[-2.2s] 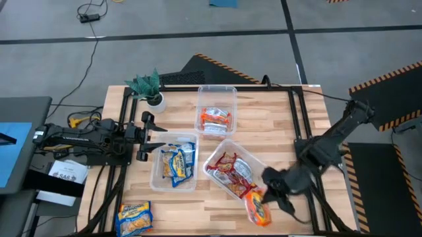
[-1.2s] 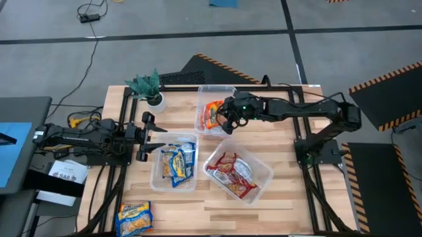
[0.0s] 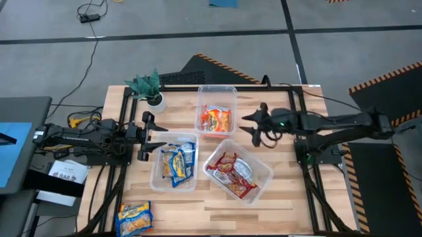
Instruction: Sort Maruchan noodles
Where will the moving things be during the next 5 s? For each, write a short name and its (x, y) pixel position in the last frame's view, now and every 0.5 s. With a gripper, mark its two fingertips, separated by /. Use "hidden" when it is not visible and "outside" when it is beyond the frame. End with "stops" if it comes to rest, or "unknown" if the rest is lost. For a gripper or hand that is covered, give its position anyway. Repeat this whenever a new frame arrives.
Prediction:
robot's left gripper: (167, 131)/(166, 142) (167, 140)/(164, 152) (169, 136)/(167, 147) (170, 133)/(168, 144) stops
robot's right gripper: (240, 127)/(243, 118) (236, 133)/(237, 125) stops

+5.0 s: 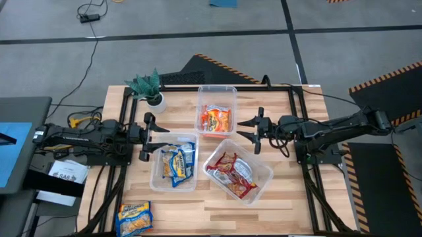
robot's left gripper: (169, 132)/(168, 143) (169, 131)/(168, 143) (169, 131)/(168, 143) (169, 131)/(168, 143) (169, 131)/(167, 142) (168, 132)/(166, 143) (169, 132)/(167, 144) (169, 132)/(167, 144) (169, 132)/(167, 144) (167, 134)/(165, 145) (159, 135)/(157, 146)

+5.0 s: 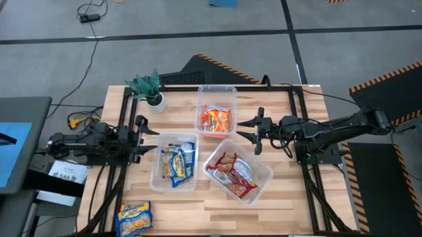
robot's right gripper: (237, 132)/(237, 124) (237, 133)/(237, 124) (237, 132)/(238, 124) (237, 132)/(238, 124) (237, 132)/(238, 124) (241, 132)/(242, 124) (256, 130)/(256, 122) (262, 130)/(262, 122) stops

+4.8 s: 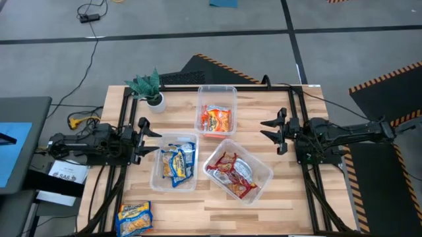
robot's left gripper: (161, 137)/(159, 147) (161, 136)/(159, 147) (161, 136)/(159, 147) (161, 136)/(159, 147) (161, 136)/(159, 147) (160, 137)/(157, 148) (158, 137)/(154, 149) (161, 174)/(153, 185) (151, 208)/(149, 221) (143, 215)/(145, 226) (145, 222)/(147, 233)

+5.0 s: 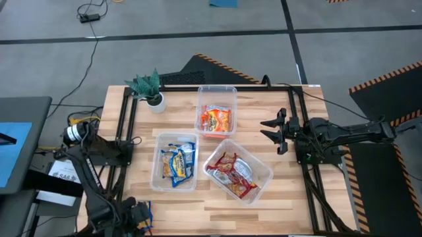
blue noodle packet: (134, 219) (134, 219) (134, 219) (135, 216) (146, 215) (173, 183) (185, 168) (182, 160) (183, 156) (182, 167) (178, 175)
robot's left gripper: (145, 221)/(147, 232) (141, 220)/(144, 230) (137, 218)/(142, 228) (136, 210)/(137, 211) (143, 221)/(143, 221) (168, 192)/(168, 192) (182, 171)/(182, 171) (179, 161)/(179, 161) (183, 153)/(183, 154) (180, 142)/(180, 151) (173, 136)/(173, 146)

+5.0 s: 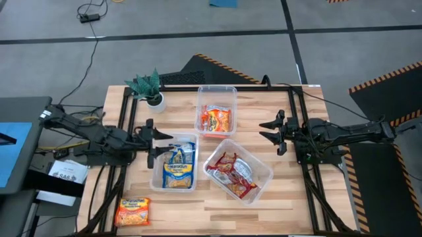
robot's left gripper: (173, 137)/(174, 146) (173, 138)/(171, 148) (170, 142)/(167, 152) (171, 143)/(167, 153) (170, 145)/(167, 155) (171, 141)/(168, 151) (171, 134)/(170, 144) stops

